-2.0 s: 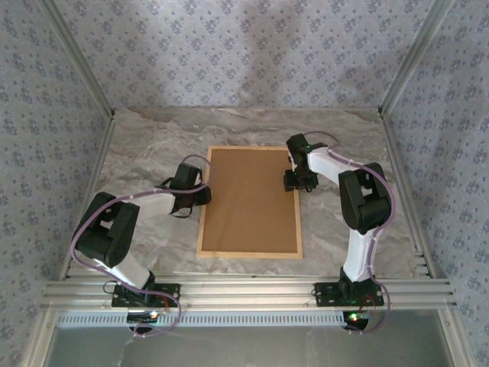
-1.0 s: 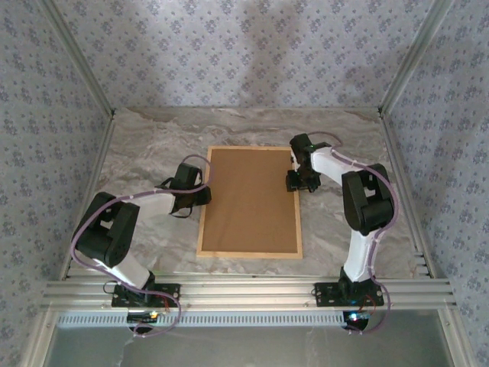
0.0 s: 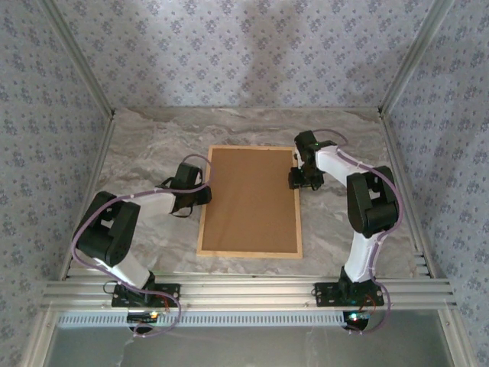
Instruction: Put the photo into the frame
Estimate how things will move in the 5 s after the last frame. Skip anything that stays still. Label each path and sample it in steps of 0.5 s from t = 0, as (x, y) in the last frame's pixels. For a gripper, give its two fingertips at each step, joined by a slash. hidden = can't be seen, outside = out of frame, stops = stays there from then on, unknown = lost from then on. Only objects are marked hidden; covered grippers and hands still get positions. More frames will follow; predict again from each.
robot's right gripper: (294, 187)/(307, 186) (294, 189)/(307, 188) (292, 190)/(305, 189) (298, 191)/(312, 190) (301, 217)/(314, 216) (297, 220)/(310, 220) (294, 221)/(307, 221) (292, 221)/(305, 221) (296, 217)/(309, 217) (295, 219)/(308, 219) (293, 221)/(306, 219)

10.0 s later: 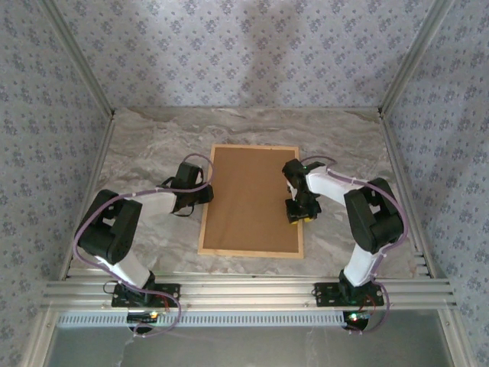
yellow-handled screwdriver: (301, 221) (303, 213) (303, 213) (304, 204) (305, 196) stops
robot's left gripper: (206, 195)/(211, 194) (206, 195)/(211, 194) (206, 195)/(211, 194) (206, 195)/(211, 194) (205, 194)/(210, 194) (205, 194)/(210, 194) (198, 196)/(213, 194) (197, 161)/(208, 160) (204, 158)/(211, 157) (207, 161)/(213, 161) (207, 162)/(215, 161)
robot's right gripper: (294, 222)/(304, 221) (293, 214)/(304, 213) (292, 213)/(305, 212) (294, 191)/(305, 193) (292, 189)/(302, 191) (295, 196)/(304, 198) stops

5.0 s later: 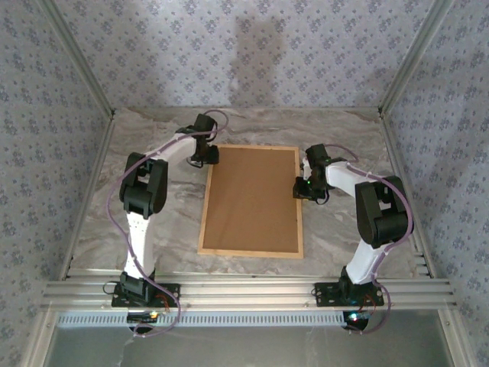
robot's left gripper: (207, 162)/(215, 161) (208, 162)/(217, 162) (205, 161)/(217, 162) (201, 166)/(214, 166) (199, 190)/(207, 190) (201, 189)/(209, 189) (202, 191)/(210, 191) (204, 193)/(213, 192) (200, 191)/(212, 191) (190, 204)/(202, 203) (195, 225)/(204, 224)

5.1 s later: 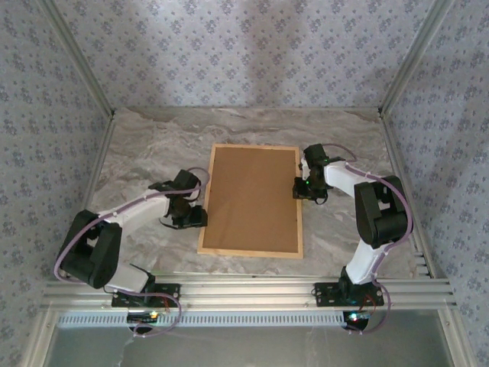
robot's left gripper: (195, 225)/(204, 224) (197, 227)/(206, 226) (198, 227)/(211, 228) (198, 226)/(212, 228) (192, 209)/(210, 211) (186, 195)/(202, 190) (194, 196)/(210, 191) (205, 206)/(220, 203) (210, 215)/(226, 218) (184, 165)/(203, 162) (195, 163)/(209, 162)
robot's right gripper: (296, 197)/(301, 197) (296, 197)/(301, 197) (297, 195)/(302, 195) (297, 194)/(302, 195) (295, 194)/(300, 194) (289, 186)/(302, 187) (283, 172)/(299, 175) (275, 164)/(289, 168) (238, 161)/(252, 161) (292, 186)/(313, 188) (304, 194)/(326, 199)

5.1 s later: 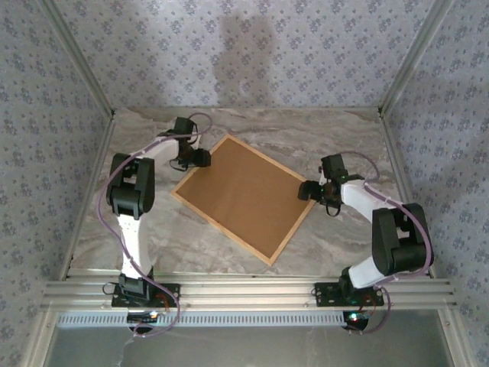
wooden picture frame: (248, 197) (245, 206) (244, 212) (243, 211) (243, 211) (242, 210) stops
robot's left gripper: (196, 165)/(207, 164) (186, 189)/(191, 189) (184, 195)/(188, 194) (184, 195)/(188, 194) (184, 194)/(188, 193) (183, 194)/(188, 193) stops
robot's right gripper: (303, 194)/(325, 200) (303, 193)/(324, 198) (308, 203)/(325, 205) (305, 202)/(321, 203) (303, 202)/(317, 202) (301, 201)/(314, 201) (298, 200)/(310, 200) (296, 194)/(308, 195) (301, 222)/(313, 222) (297, 228)/(308, 228) (293, 229)/(304, 229)

